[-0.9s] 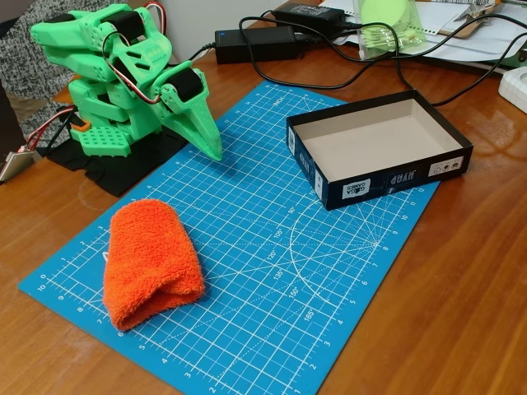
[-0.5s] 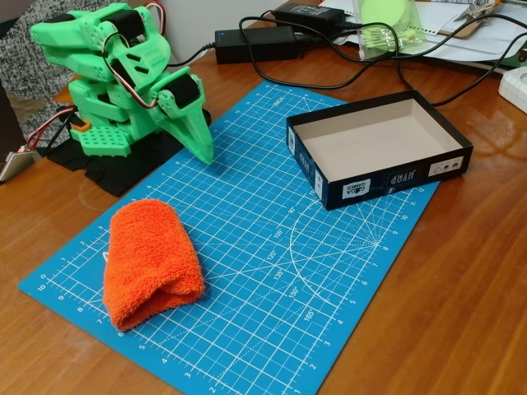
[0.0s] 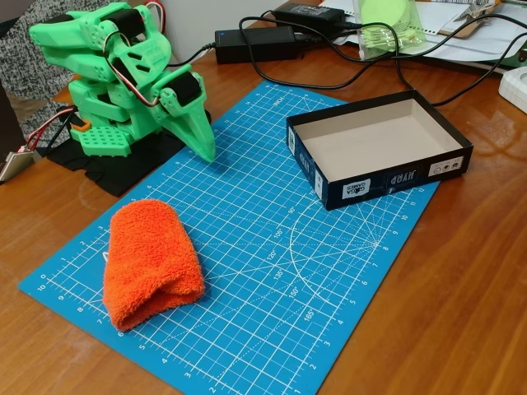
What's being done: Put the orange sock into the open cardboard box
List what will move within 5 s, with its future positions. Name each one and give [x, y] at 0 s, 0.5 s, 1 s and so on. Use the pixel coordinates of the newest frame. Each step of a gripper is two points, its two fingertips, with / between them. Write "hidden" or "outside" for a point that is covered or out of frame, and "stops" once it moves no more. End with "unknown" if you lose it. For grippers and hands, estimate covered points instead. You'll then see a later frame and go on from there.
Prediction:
orange sock: [152, 264] [152, 264] [152, 264] [152, 262] [153, 260] [226, 184] [316, 89] [344, 82] [356, 96] [366, 114] [375, 135]
gripper: [213, 159]/[213, 159] [203, 145]/[203, 144] [112, 168]/[143, 165] [101, 261]/[140, 264] [127, 240]/[190, 239] [136, 245]/[140, 245] [309, 68]/[312, 66] [340, 119]/[343, 119] [380, 92]/[381, 94] [360, 88]/[364, 91] [357, 97]/[359, 98]

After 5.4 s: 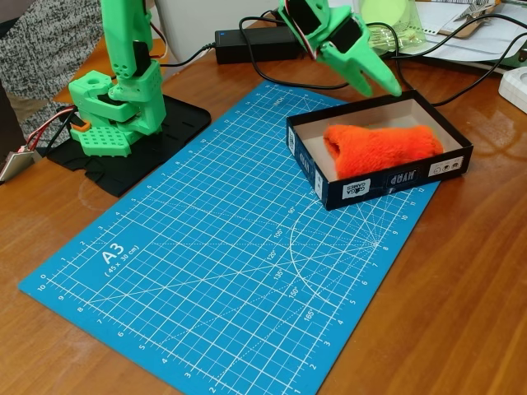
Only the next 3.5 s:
gripper: [372, 96]/[400, 101] [319, 91]/[319, 91] [218, 138]/[218, 138] [218, 150]/[218, 150] [216, 152]/[216, 152] stops

